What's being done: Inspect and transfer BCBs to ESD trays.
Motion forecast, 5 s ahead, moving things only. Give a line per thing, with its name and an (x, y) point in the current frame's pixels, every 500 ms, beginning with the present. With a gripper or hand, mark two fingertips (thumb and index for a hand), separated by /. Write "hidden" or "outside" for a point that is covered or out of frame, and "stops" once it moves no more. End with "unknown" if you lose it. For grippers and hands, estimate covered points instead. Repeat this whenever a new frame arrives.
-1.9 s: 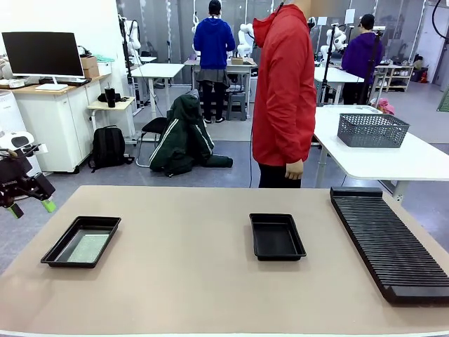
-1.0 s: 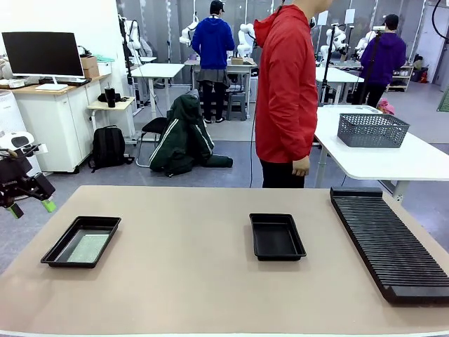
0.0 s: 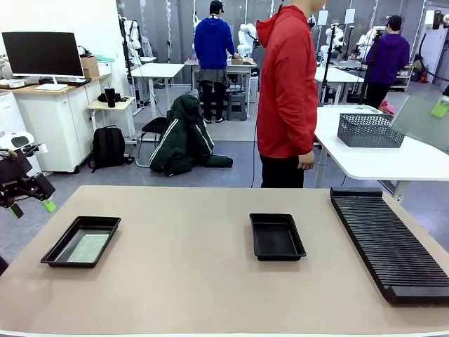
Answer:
green circuit board: (425, 123) (383, 157) (341, 191) (304, 211) (290, 217) (280, 221) (276, 225) (273, 230) (271, 234) stops
human hand: (313, 166)/(309, 168) (313, 164)/(309, 166) (313, 161)/(309, 164) (313, 159)/(309, 163) (310, 161)/(307, 164) (310, 165)/(307, 168) (311, 171)/(308, 174) stops
robot's right gripper: (437, 116)/(437, 116) (394, 148)/(394, 148) (344, 187)/(343, 187) (308, 208)/(308, 208) (292, 216)/(292, 216) (283, 217)/(283, 217) (279, 220)/(278, 219) (276, 226)/(276, 226) (275, 232)/(274, 231) (275, 232)/(274, 232) (278, 236)/(272, 229)

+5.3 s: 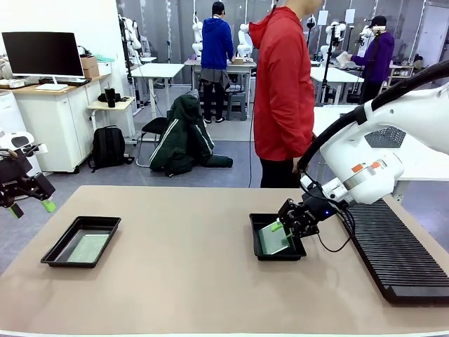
robot's left gripper: (52, 212)/(24, 217) (52, 212)/(24, 217) (52, 212)/(24, 217) (52, 212)/(24, 217) (52, 212)/(24, 217) (52, 212)/(24, 217) (52, 212)/(24, 217) (52, 212)/(24, 217) (52, 212)/(24, 217) (54, 209)/(26, 215) (83, 192)/(53, 199)
robot's right gripper: (283, 238)/(271, 227) (294, 233)/(274, 218) (302, 228)/(278, 216) (311, 224)/(285, 214) (312, 224)/(286, 214) (312, 224)/(286, 214) (312, 224)/(286, 214) (312, 224)/(286, 214) (312, 224)/(286, 214) (315, 222)/(288, 211) (340, 208)/(316, 191)

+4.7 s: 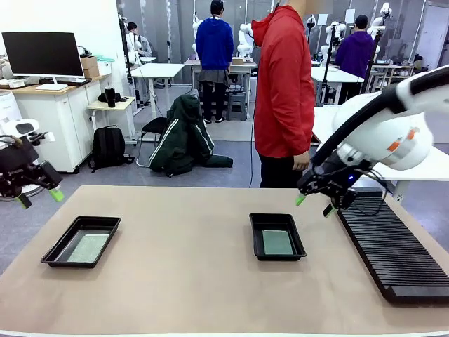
robot's left gripper: (60, 202)/(32, 207) (106, 191)/(76, 199) (164, 193)/(132, 204) (209, 204)/(177, 212) (236, 203)/(205, 209) (260, 212)/(229, 216) (272, 225)/(242, 226) (272, 231)/(243, 232) (272, 231)/(243, 232) (269, 231)/(246, 232) (262, 232)/(248, 233)
robot's right gripper: (323, 215)/(297, 203) (352, 209)/(329, 191) (371, 211)/(351, 193) (377, 213)/(358, 194) stops

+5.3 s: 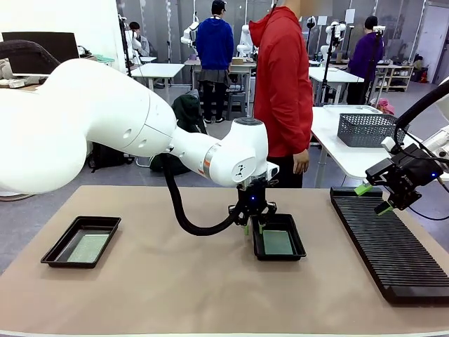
green circuit board: (277, 242) (277, 242) (276, 242) (276, 242) (275, 238) (270, 234) (257, 228) (232, 229) (199, 232) (172, 234) (157, 235)
black plastic tray: (277, 237) (277, 237) (276, 237) (276, 237) (275, 234) (269, 229) (254, 222) (228, 223) (194, 226) (168, 228) (152, 229)
human hand: (307, 169)/(303, 173) (306, 166)/(302, 170) (304, 164)/(301, 167) stops
robot's left gripper: (258, 233)/(250, 233) (254, 235)/(253, 235) (254, 235)/(253, 235) (254, 235)/(253, 235) (255, 230)/(254, 230) (249, 225)/(248, 225) (236, 217)/(235, 217) (212, 220)/(211, 221) (178, 223)/(177, 223) (151, 224)/(150, 224) (134, 226)/(133, 226)

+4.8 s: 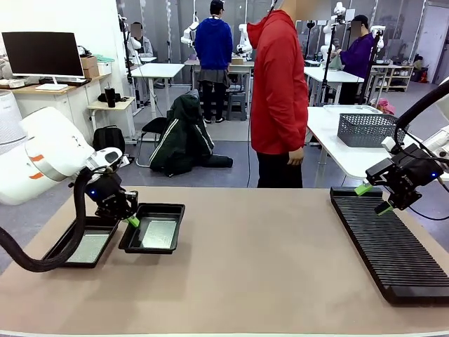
green circuit board: (159, 234) (156, 236) (154, 242) (152, 246) stops
black plastic tray: (154, 229) (150, 230) (149, 235) (147, 240) stops
human hand: (302, 161)/(299, 165) (302, 161)/(298, 165) (302, 162)/(298, 166) (302, 164)/(299, 167) (303, 165)/(299, 168) (305, 168)/(301, 171) (307, 172)/(303, 175) stops
robot's left gripper: (138, 225)/(137, 226) (133, 227)/(133, 227) (133, 232)/(132, 232) (130, 239)/(129, 239) (129, 240)/(128, 240) (129, 240)/(128, 240) (130, 240)/(127, 240) (131, 239)/(124, 240) (131, 236)/(118, 237) (133, 230)/(105, 231) (131, 219)/(99, 219)

